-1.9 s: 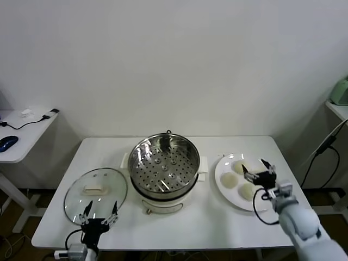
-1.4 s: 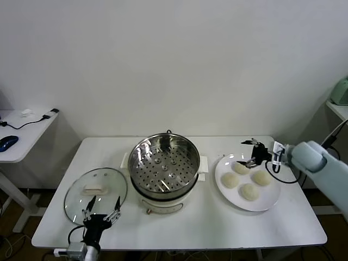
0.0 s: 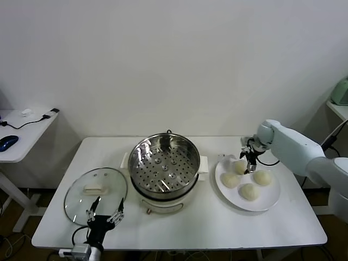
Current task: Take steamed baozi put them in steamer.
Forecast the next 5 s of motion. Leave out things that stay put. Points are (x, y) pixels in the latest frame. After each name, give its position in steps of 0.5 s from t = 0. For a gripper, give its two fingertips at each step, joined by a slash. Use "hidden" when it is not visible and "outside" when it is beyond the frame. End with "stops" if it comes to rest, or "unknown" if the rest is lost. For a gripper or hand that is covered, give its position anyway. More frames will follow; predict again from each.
white baozi: (241, 167) (241, 166) (233, 146) (204, 144) (171, 149) (166, 151) stops
robot's right gripper: (242, 160)/(246, 175) (242, 161)/(245, 174) (228, 135)/(234, 149) (178, 133)/(194, 144) (162, 148)/(179, 152) (159, 150)/(175, 154) (158, 149)/(176, 154) (187, 131)/(204, 143) (231, 148)/(240, 166) (236, 165)/(239, 183) (232, 171)/(235, 189)

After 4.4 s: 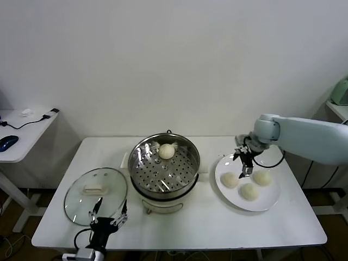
white baozi: (229, 180) (229, 180) (230, 175) (230, 167) (198, 159) (157, 150) (152, 159) (149, 165) stops
robot's right gripper: (236, 163)/(240, 181) (233, 171)/(235, 189) (232, 174)/(233, 186) (232, 162)/(234, 175) (198, 125)/(198, 139) (161, 147)/(161, 161) (154, 157)/(154, 171) (154, 155)/(154, 174) (182, 137)/(185, 156) (245, 154)/(252, 173) (253, 173)/(258, 192)

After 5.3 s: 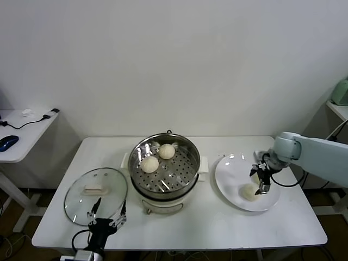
white baozi: (250, 191) (250, 191) (249, 185) (230, 160) (193, 147) (167, 176) (162, 182) stops
robot's right gripper: (252, 178)/(256, 196) (252, 183)/(256, 201) (251, 185)/(254, 198) (234, 143)/(240, 156) (175, 149)/(190, 158) (161, 174)/(176, 177) (155, 179)/(172, 183) (164, 162)/(185, 171) (229, 135)/(241, 152) (260, 156)/(268, 174) (262, 167)/(268, 184)

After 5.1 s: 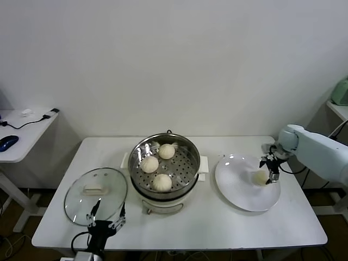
white baozi: (262, 178) (257, 167) (251, 156) (231, 157) (207, 161) (183, 165) stops
robot's left gripper: (99, 201)/(123, 203) (100, 202)/(124, 204) (101, 200)/(125, 203) (102, 196)/(126, 199) (101, 195)/(125, 197) (100, 195)/(124, 196) (100, 194)/(124, 196) (96, 192)/(121, 193) (91, 188)/(115, 189) (83, 188)/(108, 189) (61, 183)/(88, 187)
robot's right gripper: (262, 168)/(268, 185) (261, 171)/(265, 184) (255, 156)/(259, 169) (206, 129)/(209, 143) (183, 151)/(185, 165) (185, 159)/(188, 173) (182, 155)/(186, 174) (171, 123)/(169, 141) (208, 92)/(194, 106) (248, 123)/(229, 129) (256, 167)/(238, 169)

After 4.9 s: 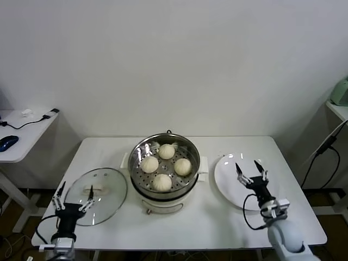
glass lid with white handle: (96, 196) (96, 196) (96, 196) (96, 196) (95, 196) (92, 196) (83, 179) (104, 164) (146, 155) (165, 159) (166, 162)
robot's left gripper: (67, 184)/(94, 187) (64, 190)/(80, 199) (83, 189)/(90, 199) (86, 178)/(91, 189) (89, 180)/(92, 187) (88, 183)/(89, 184) (70, 171)/(71, 172) (86, 141)/(87, 142) (132, 134)/(132, 136) (160, 140)/(160, 142) (159, 143)/(159, 145)
robot's right gripper: (256, 161)/(238, 163) (257, 179)/(238, 179) (260, 185)/(240, 184) (261, 187)/(241, 187) (260, 188)/(240, 188) (259, 187)/(239, 187) (260, 185)/(240, 186) (258, 186)/(237, 187) (256, 186)/(235, 187) (259, 185)/(238, 186) (261, 184)/(239, 184)

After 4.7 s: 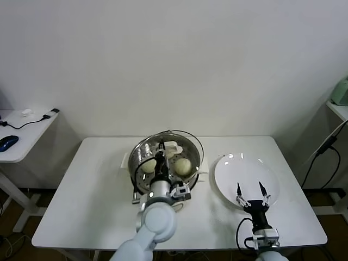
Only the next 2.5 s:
robot's left gripper: (161, 141)/(162, 143) (158, 145)/(158, 146) (159, 143)/(160, 148) (160, 140)/(164, 154) (139, 132)/(157, 146) (88, 160)/(112, 165)

